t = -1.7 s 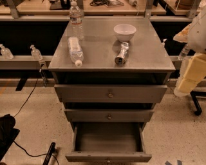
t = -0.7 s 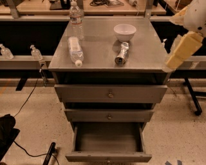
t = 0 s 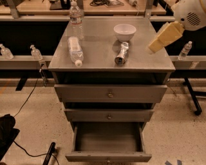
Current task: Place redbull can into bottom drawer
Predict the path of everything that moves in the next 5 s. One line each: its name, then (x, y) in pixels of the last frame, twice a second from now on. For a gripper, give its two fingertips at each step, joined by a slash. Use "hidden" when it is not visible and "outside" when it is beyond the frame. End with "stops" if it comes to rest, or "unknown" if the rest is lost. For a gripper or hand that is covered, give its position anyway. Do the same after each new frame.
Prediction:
silver Red Bull can: (122, 53) (122, 53) (122, 53) (122, 53) (122, 53) (122, 53) (122, 53) (127, 54) (131, 55) (132, 52) (140, 36)
robot gripper with yellow fingers: (149, 51)/(151, 43) (144, 53)/(147, 46) (140, 55)/(143, 48) (137, 57)/(140, 49) (134, 58)/(137, 50) (127, 51)/(134, 45) (121, 44)/(130, 39) (118, 50)/(134, 47) (121, 53)/(136, 50) (125, 52)/(135, 48) (130, 37)/(139, 33)

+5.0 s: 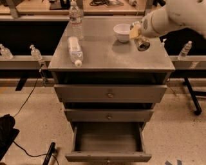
silver Red Bull can: (140, 36) (145, 36) (144, 37) (140, 47) (133, 75) (131, 84) (130, 93) (131, 100) (131, 104) (132, 108) (132, 113)
robot gripper with yellow fingers: (130, 37)/(139, 33) (134, 36)/(142, 33) (134, 37)/(140, 33) (130, 48)/(136, 43) (125, 77)/(130, 72) (123, 87)/(127, 80) (124, 98)/(127, 87) (125, 106)/(128, 94) (126, 110)/(129, 97) (127, 114)/(129, 101) (127, 119)/(130, 106)

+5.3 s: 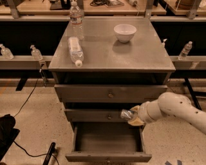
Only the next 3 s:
silver Red Bull can: (132, 116) (135, 124) (134, 128) (131, 131) (124, 138) (123, 141) (125, 138)
robot gripper with yellow fingers: (128, 122)/(130, 110) (131, 129)/(133, 118) (131, 133)/(132, 122) (128, 137)/(129, 126) (122, 144)/(122, 133) (121, 147)/(121, 135) (124, 144)/(124, 133)

